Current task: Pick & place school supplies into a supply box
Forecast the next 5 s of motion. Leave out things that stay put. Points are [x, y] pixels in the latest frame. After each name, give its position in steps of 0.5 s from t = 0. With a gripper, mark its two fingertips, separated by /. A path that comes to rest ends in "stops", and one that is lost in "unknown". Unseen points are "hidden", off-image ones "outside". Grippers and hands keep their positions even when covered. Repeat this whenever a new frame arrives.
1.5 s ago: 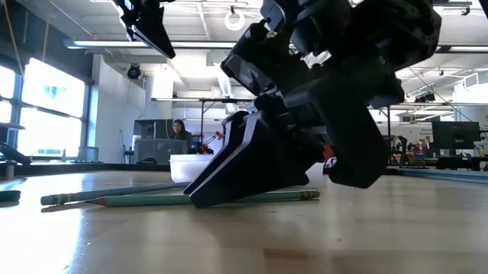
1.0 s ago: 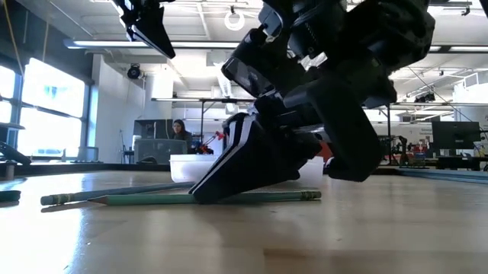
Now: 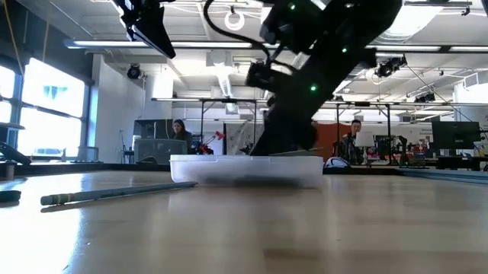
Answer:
dark green marker: [8, 196] [8, 196] [8, 196] [8, 196] [8, 196] [8, 196] [8, 196] hidden hidden [116, 184] [153, 182]
robot's left gripper: [175, 56]/[176, 55] [175, 56]/[176, 55] [176, 56]/[177, 54] [80, 49]/[78, 43] outside outside outside outside outside [142, 137]/[142, 137] [183, 122]/[185, 122]
robot's right gripper: [248, 157]/[248, 157] [220, 145]/[221, 144] [175, 103]/[176, 106] [144, 119]/[147, 119] [171, 153]/[172, 147] [181, 149]/[179, 137] [179, 140]/[179, 129] [218, 90]/[213, 81] [285, 39]/[273, 43] [289, 46]/[276, 50] [309, 65]/[294, 66]

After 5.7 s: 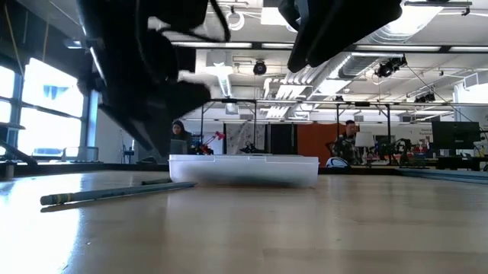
dark green marker: [158, 182] [145, 182] [138, 181] [132, 180] [126, 180] [105, 177] [115, 175] [120, 174] [122, 174] [124, 175] [130, 176]
robot's left gripper: [151, 143]/[168, 150] [141, 168]/[160, 177] [103, 140]/[117, 151] [102, 63]/[114, 57] [128, 158]/[141, 156] [140, 176]/[154, 178] [116, 125]/[123, 131] [133, 160]/[139, 163] [129, 179]/[136, 183] [133, 182]/[133, 182] [129, 183]/[142, 187]
robot's right gripper: [307, 64]/[293, 67] [308, 65]/[295, 68] [308, 65]/[295, 68] [307, 64]/[295, 68] [305, 62]/[293, 66] [305, 62]/[293, 66] [301, 58]/[289, 63] [300, 56]/[286, 60] [305, 60]/[292, 64] [306, 59]/[293, 64] [308, 57]/[295, 64]

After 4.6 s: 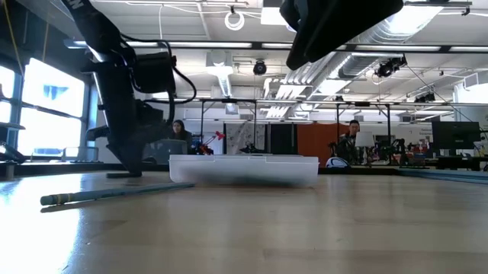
dark green marker: [124, 175] [132, 176] [136, 176] [137, 176] [159, 156] [200, 146] [223, 161] [229, 174] stops
robot's left gripper: [134, 182]/[134, 182] [128, 185]/[141, 189] [126, 189]/[136, 191] [127, 188]/[137, 189] [153, 177]/[155, 177] [221, 120]/[224, 120] [226, 158]/[234, 157] [246, 113]/[256, 110] [175, 53]/[180, 53] [116, 16]/[117, 13] [125, 24]/[127, 24]
robot's right gripper: [306, 59]/[293, 64] [308, 57]/[296, 64] [307, 56]/[298, 65] [301, 58]/[295, 67] [301, 58]/[295, 67] [319, 49]/[309, 60] [315, 49]/[306, 59] [299, 38]/[291, 48] [210, 58]/[205, 61] [137, 115]/[139, 116] [105, 201]/[107, 196]

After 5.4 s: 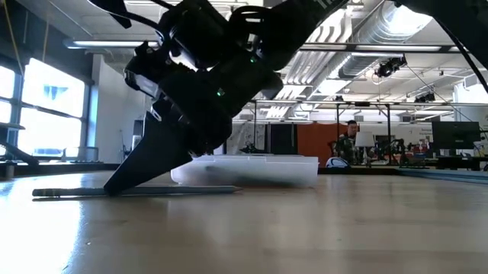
blue-grey pencil: [136, 191] [172, 157] [235, 101] [239, 141] [250, 153] hidden hidden hidden hidden hidden hidden
robot's left gripper: [130, 26]/[131, 27] [129, 26]/[132, 27] [129, 26]/[132, 26] [129, 26]/[133, 26] [129, 27]/[133, 26] [147, 27]/[155, 27] [160, 75]/[168, 78] [173, 117]/[173, 117] [187, 183]/[188, 184] [193, 183]/[193, 183] [194, 183]/[194, 183]
robot's right gripper: [126, 230]/[126, 229] [102, 160]/[103, 160] [205, 106]/[205, 106] [214, 152]/[214, 152] [216, 158]/[218, 156] [241, 95]/[242, 92] [275, 96]/[278, 97] [283, 141]/[283, 141] [281, 160]/[281, 160] [276, 165]/[276, 165] [269, 133]/[269, 133]

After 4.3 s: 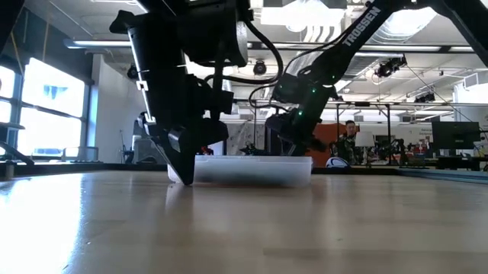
robot's left gripper: [192, 183]/[193, 183] [193, 183]/[194, 184] [195, 182]/[195, 182] [202, 179]/[203, 180] [196, 182]/[197, 184] [167, 182]/[168, 184] [140, 105]/[140, 107] [137, 28]/[138, 28] outside outside [55, 14]/[50, 11]
robot's right gripper: [281, 167]/[281, 167] [272, 145]/[272, 145] [267, 119]/[267, 119] [261, 97]/[261, 97] [262, 112]/[262, 112] [261, 154]/[261, 154] [262, 62]/[262, 62] outside outside outside outside

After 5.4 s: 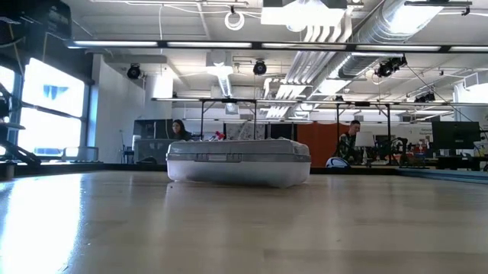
robot's left gripper: outside outside [114, 37]/[112, 34] [116, 44]/[114, 40] stops
robot's right gripper: outside outside outside outside [384, 5]/[384, 5] [396, 14]/[396, 14] [400, 19]/[400, 19] [399, 23]/[399, 23] [397, 35]/[397, 36] [396, 40]/[396, 40] [396, 40]/[396, 40]

